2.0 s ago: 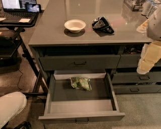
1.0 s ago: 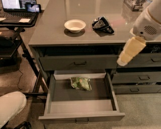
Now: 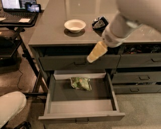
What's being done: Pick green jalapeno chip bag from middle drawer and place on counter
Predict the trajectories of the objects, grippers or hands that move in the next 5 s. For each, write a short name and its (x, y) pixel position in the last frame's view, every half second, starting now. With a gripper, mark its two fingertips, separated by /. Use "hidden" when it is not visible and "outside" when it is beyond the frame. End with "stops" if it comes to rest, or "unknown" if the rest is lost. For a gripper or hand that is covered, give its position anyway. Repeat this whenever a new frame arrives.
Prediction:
robot gripper: (89, 60)/(105, 37) (83, 62)/(100, 42) (80, 63)/(97, 45) (78, 68)/(96, 52) (77, 72)/(94, 58) (75, 77)/(92, 65) (71, 82)/(87, 73) (70, 85)/(86, 77) (70, 85)/(86, 77) (70, 86)/(85, 77) (70, 87)/(83, 79)

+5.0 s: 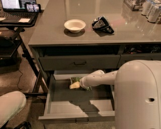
green jalapeno chip bag: (81, 84) (81, 84) (81, 84) (81, 84) (81, 84) (80, 84) (80, 83) (80, 83) (79, 83) (79, 84) (79, 87)
robot gripper: (70, 87)/(83, 79) (71, 88)/(82, 79) (72, 89)/(80, 79) (72, 88)/(80, 79) (72, 86)/(81, 78) (72, 86)/(81, 79) (71, 86)/(81, 79) (72, 85)/(78, 81) (73, 85)/(76, 82) (73, 87)/(76, 84) (73, 89)/(75, 86)

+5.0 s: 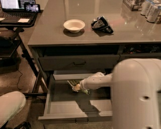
green jalapeno chip bag: (79, 87) (80, 88) (81, 88) (87, 77) (93, 62) (96, 51) (94, 47) (79, 33) (64, 22) (48, 11) (40, 8)
robot gripper: (73, 89)/(75, 86) (74, 91)/(76, 88) (75, 91)/(77, 88) (80, 81)/(82, 78) (85, 66)/(88, 62) (87, 54)/(90, 50) (85, 51)/(88, 47) (72, 37)/(75, 33) (57, 28)/(60, 24) (42, 19)/(45, 14) (35, 16)/(38, 12)

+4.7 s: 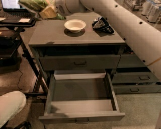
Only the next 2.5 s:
green jalapeno chip bag: (42, 8) (39, 8) (36, 10) (34, 14) (37, 21) (39, 24)
robot gripper: (37, 16)/(39, 11) (34, 16)/(37, 12) (32, 18)/(35, 14) (31, 22)/(34, 17) (34, 27)/(36, 23) (35, 30)/(38, 26)

